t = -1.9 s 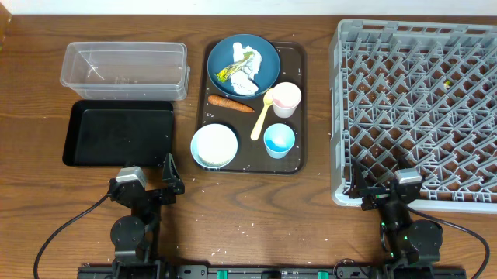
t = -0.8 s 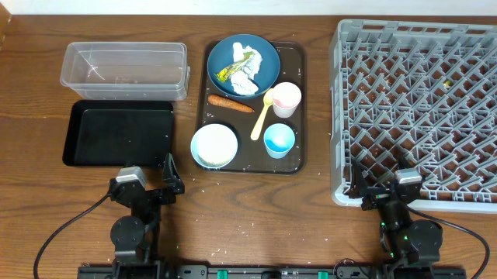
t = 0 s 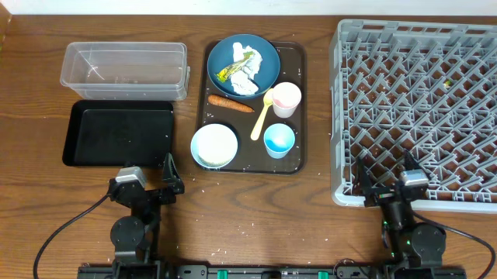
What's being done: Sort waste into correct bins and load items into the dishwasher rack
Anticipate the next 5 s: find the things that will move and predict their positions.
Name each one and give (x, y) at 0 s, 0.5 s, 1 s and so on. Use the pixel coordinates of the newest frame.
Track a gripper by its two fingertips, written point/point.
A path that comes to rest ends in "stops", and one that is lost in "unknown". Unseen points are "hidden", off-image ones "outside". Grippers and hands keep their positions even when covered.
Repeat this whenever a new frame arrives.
crumpled white napkin: (245, 69) (245, 69) (245, 69) (245, 69) (245, 69) (247, 70) (249, 69) (241, 50) (176, 54) (154, 51) (153, 67)
yellow-green wrapper: (234, 67) (234, 67) (234, 67) (234, 67) (234, 67) (236, 74) hidden hidden (141, 65) (144, 62) (141, 72)
robot's left gripper: (130, 160)/(168, 154) (117, 143)/(159, 140) (134, 54)/(177, 53) (208, 21)/(244, 24) (226, 51)/(258, 56) (232, 70)/(261, 76) (246, 72)/(247, 72) (231, 34)/(232, 34) (146, 51)/(146, 50) (132, 58)/(139, 43) (133, 59)/(141, 38)
robot's right gripper: (361, 156)/(404, 151) (378, 150)/(426, 145) (384, 122)/(434, 119) (365, 111)/(409, 110) (361, 121)/(404, 120) (361, 122)/(403, 121) stops

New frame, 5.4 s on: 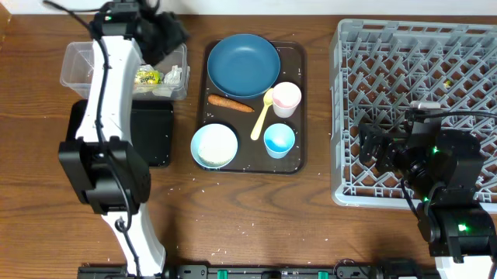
light blue cup: (279, 140) (279, 140) (279, 140) (279, 140) (277, 140) (275, 123) (275, 97) (278, 88) (280, 88) (295, 88) (336, 86)
robot's left gripper: (172, 51)/(194, 37) (233, 105)/(259, 109) (251, 131)/(273, 143) (259, 131)/(271, 135) (263, 137)/(264, 138) (263, 125)/(264, 125) (262, 97)/(262, 97) (265, 94)/(265, 94) (272, 99)/(273, 98) (272, 101)/(275, 96) (248, 89)/(252, 82)
robot's right gripper: (360, 125)/(403, 124) (357, 125)/(399, 125) (355, 126)/(396, 126) (354, 127)/(394, 126) (354, 127)/(394, 126) (355, 113)/(395, 114) (319, 92)/(344, 74) (290, 103)/(302, 83) (278, 101)/(288, 82) (281, 99)/(288, 85) (338, 89)/(346, 86)

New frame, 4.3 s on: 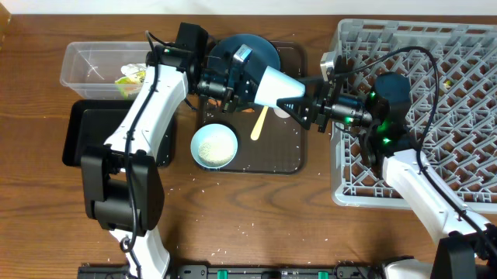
light blue cup: (279, 88) (320, 87) (364, 97) (393, 120) (391, 133) (383, 136) stops
pink cup: (286, 99) (286, 99) (286, 99) (286, 99) (286, 99) (286, 99) (286, 99) (286, 99) (286, 100) (285, 96) (269, 62)
robot's left gripper: (272, 100)/(274, 97) (264, 96)/(267, 89) (226, 89)/(232, 82) (205, 97)/(215, 92) (200, 102)/(210, 97) (223, 100)/(242, 96) (250, 87)/(272, 88) (255, 93)/(276, 95) (270, 100)/(276, 101) (275, 101)/(276, 101) (248, 61)/(248, 60)
robot's right gripper: (278, 101)/(286, 85) (316, 87)/(323, 79) (360, 104)/(374, 107) (405, 117)/(429, 125) (386, 131)/(407, 138) (371, 127)/(407, 139) (378, 114)/(416, 126) (377, 116)/(416, 127) (377, 116)/(416, 127) (374, 114)/(412, 125) (331, 80)/(358, 71)

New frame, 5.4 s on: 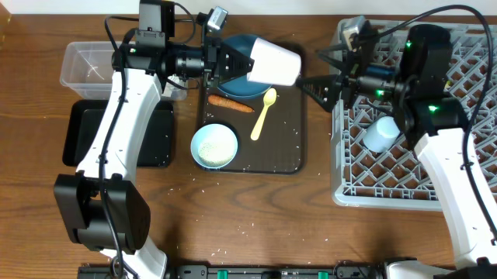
pink cup: (274, 63) (276, 65) (295, 57) (329, 56) (408, 90) (440, 128) (433, 141) (429, 146) stops
robot's left gripper: (257, 65)/(257, 65) (260, 68)/(260, 67) (260, 69)/(261, 67) (260, 69)/(261, 66) (243, 76)/(249, 71) (200, 91)/(210, 87) (193, 92)/(203, 88) (193, 92)/(202, 88) (191, 90)/(201, 87) (218, 113)/(229, 112) (232, 139)/(242, 139)
robot's right gripper: (295, 82)/(313, 55) (274, 94)/(285, 61) (275, 84)/(282, 62) (337, 63)/(346, 54) (407, 99)/(425, 109) (444, 126)/(469, 138) (425, 134)/(447, 144) (410, 129)/(447, 147) (431, 96)/(473, 116) (403, 84)/(444, 95) (401, 83)/(443, 92)

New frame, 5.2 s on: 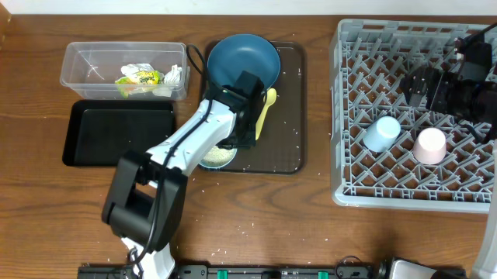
light blue bowl: (214, 146) (189, 137) (163, 129) (134, 122) (131, 115) (128, 111) (124, 111) (130, 111) (139, 110) (171, 113) (219, 127)
white rice: (215, 149) (190, 141) (164, 133) (132, 127) (129, 136) (128, 141) stops
robot's left gripper: (231, 142)/(241, 142) (234, 149)/(234, 149) (224, 129)/(225, 129) (146, 107)/(147, 106) (134, 103)/(134, 102) (118, 95)/(117, 94) (115, 94)/(114, 93) (118, 95)/(117, 94) (129, 94)/(129, 93) (185, 103)/(185, 102) (245, 126)/(246, 126)
robot's right gripper: (401, 83)/(443, 92) (401, 83)/(442, 93) (401, 84)/(442, 93) (400, 87)/(441, 96) (399, 88)/(441, 96) (399, 91)/(440, 98) stops

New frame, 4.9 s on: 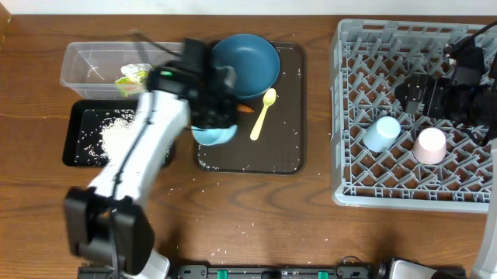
light blue bowl: (214, 123) (235, 141) (238, 145) (238, 145) (238, 144) (238, 144) (238, 145) (247, 137) (273, 101) hidden (404, 13)
robot's left gripper: (237, 121)/(238, 121) (258, 145)/(259, 145) (251, 144)/(267, 147) (260, 101)/(282, 109) (218, 79)/(243, 82) (175, 84)/(200, 81) (142, 87)/(176, 76) stops
robot's right gripper: (396, 91)/(438, 97) (396, 91)/(438, 97) (396, 90)/(438, 97) (395, 90)/(437, 96) (335, 88)/(369, 86) (275, 105)/(301, 102) (250, 139)/(267, 135) (261, 144)/(261, 144) (326, 76)/(326, 76) (427, 24)/(427, 24) (415, 37)/(415, 37)

